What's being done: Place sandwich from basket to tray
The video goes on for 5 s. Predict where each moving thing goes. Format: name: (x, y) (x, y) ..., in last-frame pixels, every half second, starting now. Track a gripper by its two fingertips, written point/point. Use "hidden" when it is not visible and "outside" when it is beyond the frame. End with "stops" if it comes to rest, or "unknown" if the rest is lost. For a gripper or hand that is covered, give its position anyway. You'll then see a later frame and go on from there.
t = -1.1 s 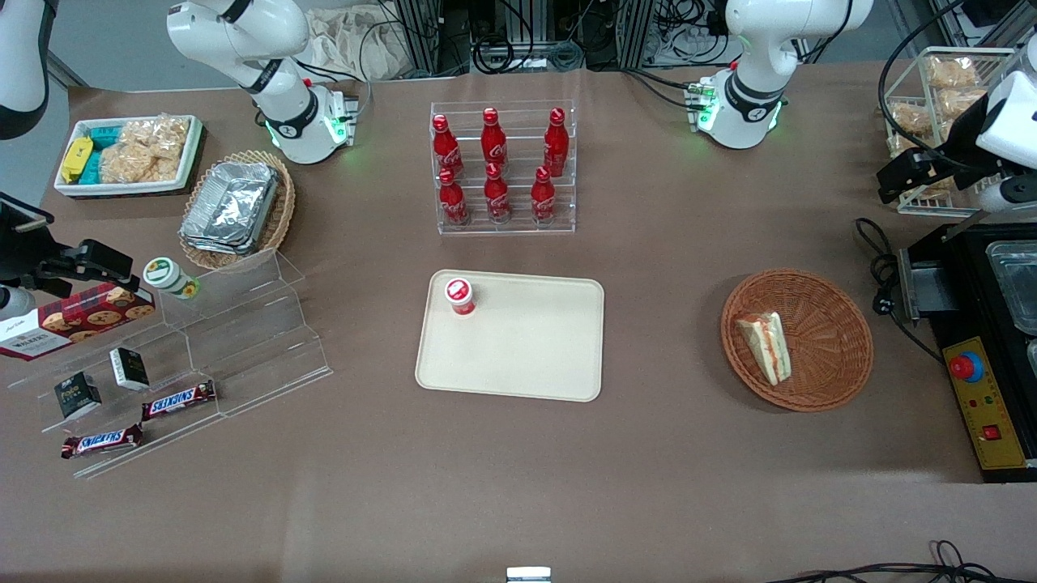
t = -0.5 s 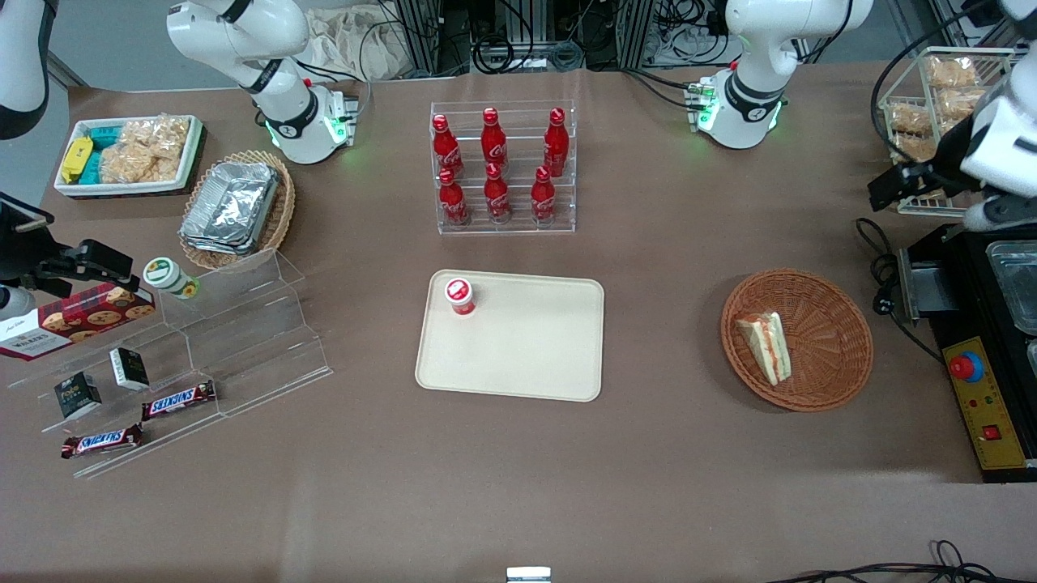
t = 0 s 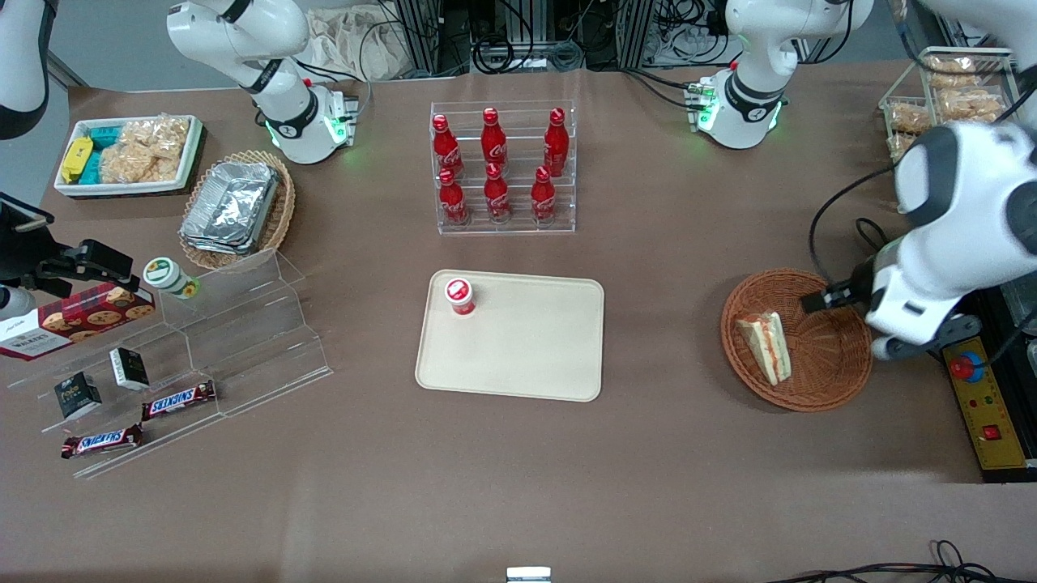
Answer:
wrapped triangular sandwich: (766, 347) hidden hidden hidden (787, 346) (714, 292) (641, 238) (595, 299) (572, 334) hidden hidden
gripper: (810, 314)/(860, 297) (741, 345)/(785, 329) (748, 346)/(792, 331) (760, 340)/(777, 334) (802, 329)/(811, 326) (765, 238)/(776, 235) (627, 208)/(637, 204) (565, 300)/(573, 298) (559, 323)/(566, 321) (550, 336)/(575, 327) (612, 322)/(658, 293)

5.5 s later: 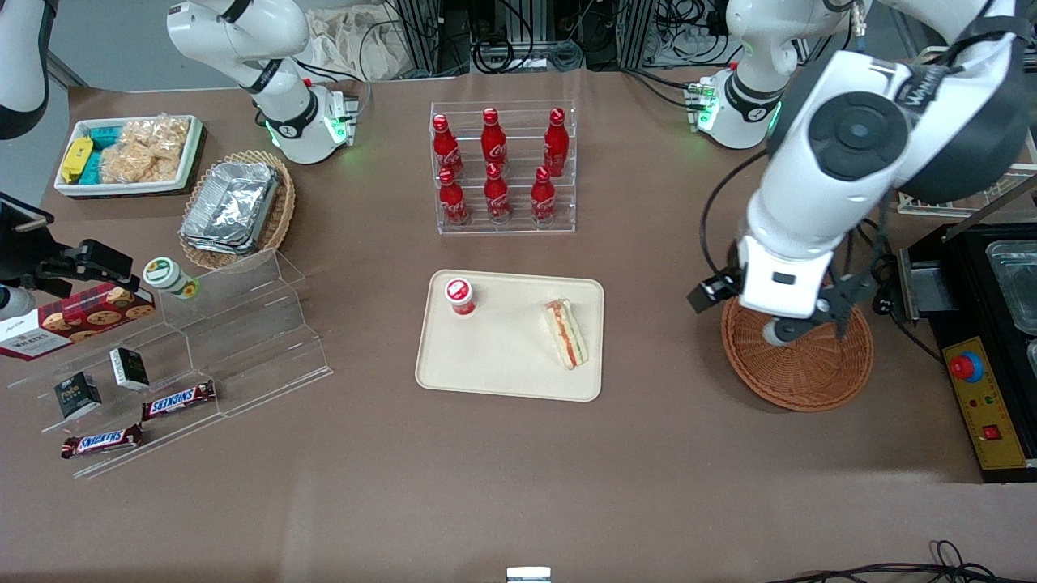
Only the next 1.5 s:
gripper: (714, 316)/(765, 284) (799, 317)/(857, 296) (904, 279)/(970, 267) (923, 239)/(989, 227)

